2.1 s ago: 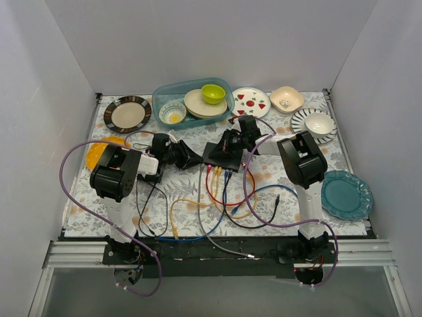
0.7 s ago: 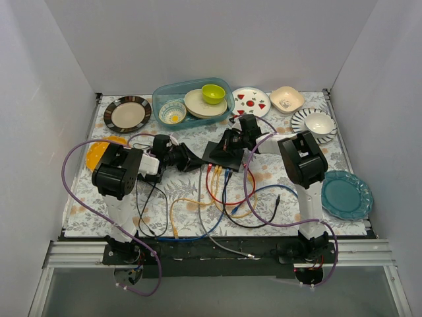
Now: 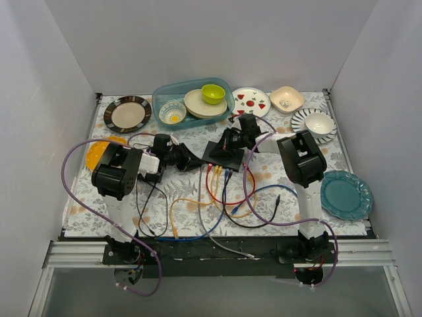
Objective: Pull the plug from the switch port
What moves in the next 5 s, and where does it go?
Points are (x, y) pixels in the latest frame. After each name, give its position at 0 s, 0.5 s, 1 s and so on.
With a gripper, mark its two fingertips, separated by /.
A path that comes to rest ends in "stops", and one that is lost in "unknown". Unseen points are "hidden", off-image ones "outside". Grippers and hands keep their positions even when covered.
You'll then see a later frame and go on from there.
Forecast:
grey network cable: (211, 221) (211, 226) (204, 221) (202, 219) (202, 219) (202, 219) (202, 219) (202, 223) stops
red network cable: (230, 188) (230, 188) (230, 188) (230, 188) (230, 188) (232, 187) (232, 187) (232, 190) (228, 193) (219, 188) (217, 186)
robot's left gripper: (202, 164)/(203, 162) (198, 171)/(199, 169) (166, 168)/(177, 157) (197, 158)/(205, 151) (205, 169)/(212, 163) (209, 166)/(212, 163) (210, 166)/(212, 164) (207, 171)/(209, 170) (204, 178)/(206, 177) (167, 178)/(174, 172) (197, 165)/(205, 159)
robot's right gripper: (210, 154)/(210, 154) (211, 153)/(211, 153) (211, 153)/(211, 153) (212, 153)/(212, 153) (213, 154)/(213, 154) (214, 154)/(214, 154) (214, 154)/(214, 154) (214, 154)/(214, 154) (216, 156)/(216, 156) stops

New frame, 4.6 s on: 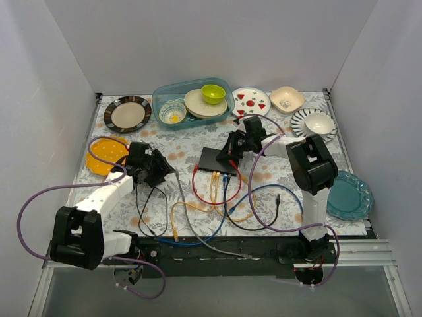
yellow network cable: (233, 200) (233, 200) (233, 200) (233, 200) (233, 200) (233, 201) (234, 205) (231, 210) stops
robot's left gripper: (165, 179)/(175, 171) (204, 168)/(212, 163) (208, 179)/(215, 175) (213, 173)/(218, 170) (214, 174)/(217, 172) (214, 174)/(216, 173) (212, 185)/(214, 183) (191, 194)/(195, 192) (199, 174)/(210, 166) (212, 177)/(217, 172) (214, 176)/(218, 172)

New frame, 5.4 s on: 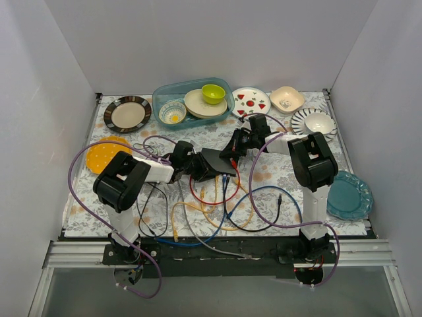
red network cable: (214, 186) (214, 186) (215, 186) (210, 191) stops
yellow network cable: (191, 207) (191, 207) (193, 220) (187, 223) stops
robot's left gripper: (215, 175)/(218, 173) (215, 176)/(217, 174) (208, 185)/(210, 183) (178, 188)/(187, 182) (207, 170)/(213, 165) (220, 179)/(226, 175) (221, 177)/(226, 173) (222, 177)/(225, 173) (222, 177)/(224, 175) (213, 186)/(214, 186) (209, 185)/(217, 178)

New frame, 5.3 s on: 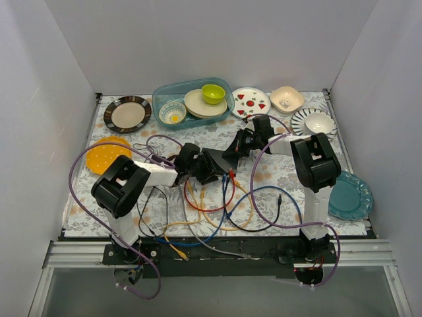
black network switch: (218, 162) (218, 162) (219, 162) (219, 162) (216, 166) (222, 166) (227, 159) (229, 152) stops
blue network cable: (204, 223) (204, 223) (205, 222) (204, 223) (200, 227) (202, 226) (203, 220) (203, 216) stops
robot's left gripper: (218, 178)/(225, 172) (222, 175)/(225, 173) (222, 176)/(227, 172) (225, 175)/(226, 174) (218, 182)/(220, 181) (221, 185)/(222, 184) (229, 175)/(231, 173) (228, 167)/(230, 166) (226, 164)/(231, 160) (200, 150)/(209, 143) (198, 140)/(203, 135)
robot's right gripper: (224, 155)/(224, 155) (224, 155)/(224, 155) (225, 154)/(225, 154) (225, 154)/(225, 154) (225, 154)/(225, 154) (225, 157)/(225, 157) (228, 156)/(228, 156) (233, 173)/(233, 173) (243, 186)/(243, 186) (242, 174)/(242, 174) (249, 160)/(249, 160)

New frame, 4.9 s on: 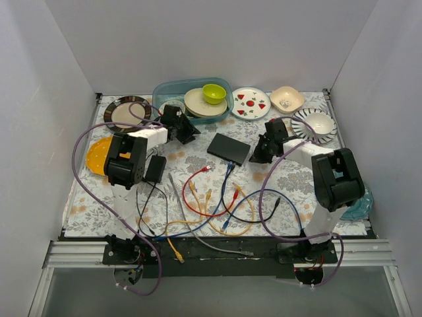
black network cable: (245, 202) (250, 203) (260, 202) (264, 201) (264, 201) (264, 201) (264, 201) (264, 202) (267, 205) (273, 208) (274, 208)
blue network cable: (266, 207) (267, 207) (273, 205) (278, 204) stops
clear teal plastic tub: (193, 102) (189, 104) (185, 107) stops
lime green bowl: (214, 94) (208, 93) (200, 93) stops
stacked cream plates: (206, 103) (201, 104) (196, 105) stops
patterned bowl with yellow centre: (172, 110) (171, 118) (172, 124) stops
robot's left gripper: (195, 139)/(200, 134) (207, 152)/(211, 148) (208, 162)/(214, 156) (200, 148)/(210, 141) (225, 148)/(232, 143) (226, 155)/(232, 151) stops
robot's right gripper: (250, 160)/(250, 160) (246, 155)/(246, 155) (247, 155)/(247, 155) (253, 158)/(255, 159) (240, 169)/(245, 172) (237, 165)/(240, 168) (240, 164)/(242, 167) (241, 167)/(241, 167) (240, 175)/(240, 175) (252, 173)/(255, 176) (237, 158)/(243, 161)

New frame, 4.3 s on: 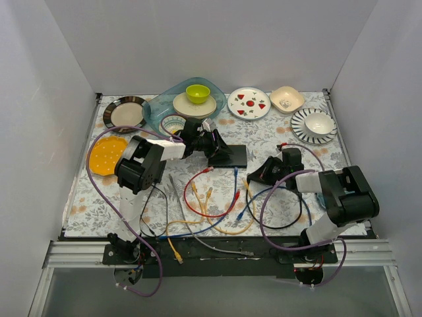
grey network cable: (199, 225) (199, 225) (199, 225) (199, 225) (199, 225) (199, 225) (199, 225) (196, 231) (195, 233) stops
red network cable: (207, 197) (207, 197) (207, 197) (207, 197) (207, 197) (207, 197) (207, 197) (208, 199) (213, 203) (222, 210) (225, 213)
yellow network cable: (185, 223) (185, 223) (185, 223) (185, 223) (185, 223) (185, 223) (185, 223) (185, 223) (186, 224) (192, 226) (194, 227)
yellow network cable: (232, 211) (232, 211) (232, 211) (232, 211) (232, 211) (232, 211) (232, 211) (233, 212) (234, 214) (236, 221) (237, 224)
blue network cable: (208, 215) (208, 215) (208, 215) (208, 215) (208, 215) (208, 215) (208, 215) (207, 221) (212, 224) (215, 227) (216, 228)
black network cable: (273, 208) (274, 208) (275, 208) (275, 208) (275, 208) (275, 208) (275, 208) (275, 210) (275, 211) (280, 214) (282, 215)
blue network cable: (280, 203) (280, 203) (280, 203) (280, 203) (280, 203) (280, 203) (280, 203) (280, 205) (282, 207) (288, 210) (290, 212)
robot's left gripper: (228, 157)/(233, 153) (227, 157)/(232, 153) (226, 157)/(231, 153) (226, 158)/(231, 153) (226, 158)/(231, 153) (226, 158)/(230, 154) (225, 158)/(230, 154) (225, 158)/(229, 155) (224, 158)/(229, 154) (208, 146)/(216, 140) (186, 169)/(195, 163)
robot's right gripper: (250, 176)/(250, 176) (248, 160)/(254, 164) (230, 168)/(234, 170) (237, 171)/(242, 173) (234, 167)/(238, 169) (236, 166)/(238, 169) (236, 167)/(236, 168) (234, 174)/(234, 174) (238, 179)/(239, 180) (253, 188)/(254, 188) (255, 169)/(262, 168)

